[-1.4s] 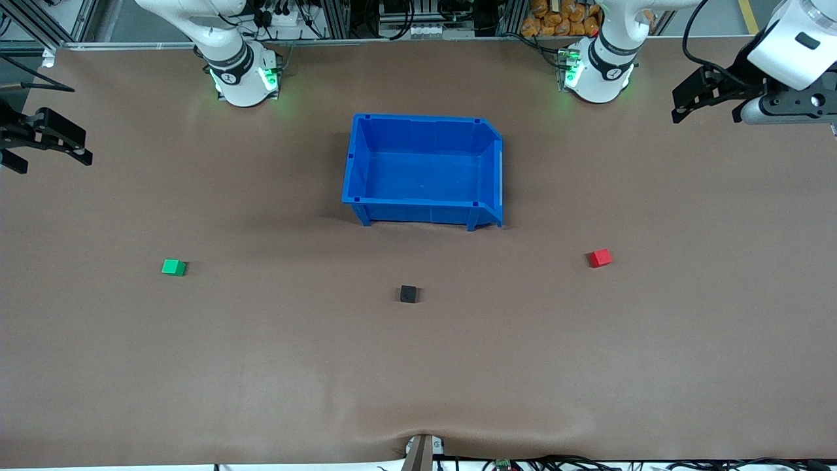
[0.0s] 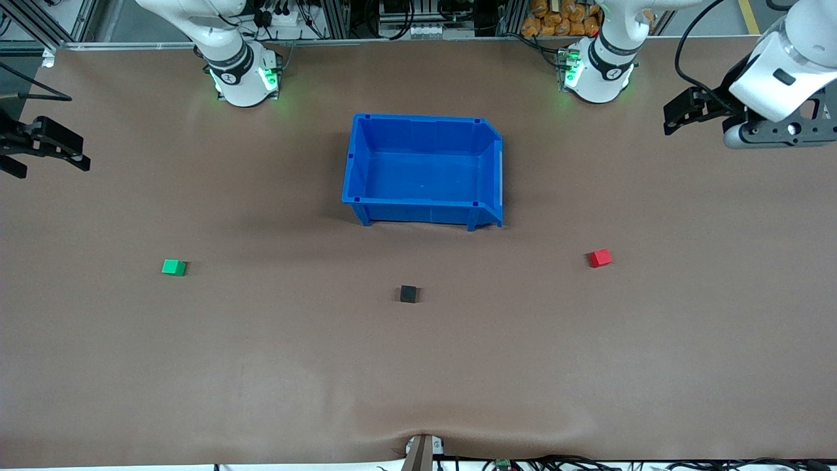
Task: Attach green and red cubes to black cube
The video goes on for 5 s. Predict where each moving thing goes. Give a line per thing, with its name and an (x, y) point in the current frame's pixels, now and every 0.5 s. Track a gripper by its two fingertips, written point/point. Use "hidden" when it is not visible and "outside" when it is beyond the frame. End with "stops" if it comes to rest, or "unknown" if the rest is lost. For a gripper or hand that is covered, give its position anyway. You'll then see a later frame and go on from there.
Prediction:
green cube: (174, 267) (174, 267) (174, 267) (174, 267) (174, 267) (174, 267) (174, 267) (184, 269) (224, 275) (285, 280) (341, 289)
robot's left gripper: (670, 133)/(725, 131) (668, 157)/(720, 154) (661, 183)/(709, 179) (645, 203)/(688, 198) (629, 229)/(667, 224) (624, 247)/(658, 239) (613, 261)/(645, 251) (602, 264)/(633, 255) (596, 262)/(627, 253) (591, 267)/(620, 257) (592, 268)/(616, 260)
robot's right gripper: (28, 173)/(87, 166) (30, 176)/(88, 169) (43, 212)/(96, 207) (61, 245)/(106, 246) (139, 276)/(173, 278) (154, 275)/(186, 276) (157, 268)/(185, 269) (163, 271)/(176, 272) (194, 276)/(205, 283) (286, 272)/(292, 286) (354, 286)/(354, 302)

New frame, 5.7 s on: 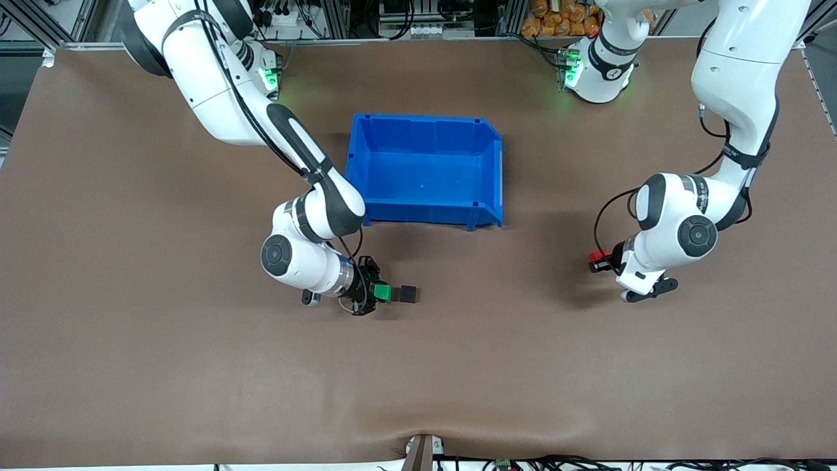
red cube: (596, 259) (595, 260) (569, 266) (536, 274) (501, 287) (488, 298) (467, 294) (446, 290) (435, 290) stops
robot's left gripper: (594, 269)/(611, 264) (596, 269)/(608, 264) (583, 276)/(595, 268) (539, 285)/(548, 273) (508, 298)/(515, 284) (494, 306)/(498, 292) (461, 300)/(463, 286) (450, 295)/(451, 281) (439, 298)/(440, 284) stops
robot's right gripper: (383, 285)/(382, 300) (389, 285)/(387, 299) (395, 283)/(393, 298) (395, 278)/(391, 308) (370, 280)/(365, 317) (295, 280)/(298, 320) (193, 276)/(213, 311) (105, 242)/(144, 255) (71, 192)/(117, 198) (102, 157)/(147, 159) (71, 159)/(124, 159)

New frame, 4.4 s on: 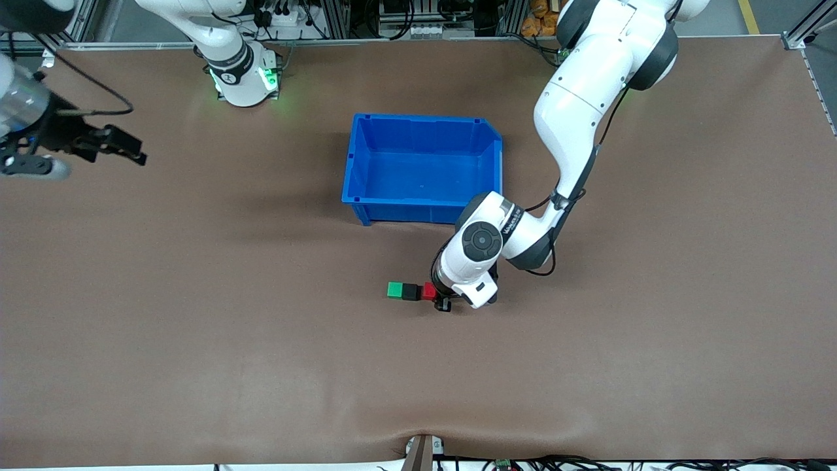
robot's left gripper: (437, 297)/(437, 283) (434, 296)/(435, 282) (434, 297)/(434, 283) (432, 299)/(433, 269) (450, 275)/(467, 238) (523, 250)/(555, 217) (599, 208)/(643, 182) (653, 180)/(706, 166) (692, 155)/(749, 149) (716, 144)/(772, 137) (716, 145)/(772, 138)
robot's right gripper: (96, 159)/(141, 162) (79, 159)/(131, 158) (62, 159)/(115, 160) (46, 168)/(101, 169) stops

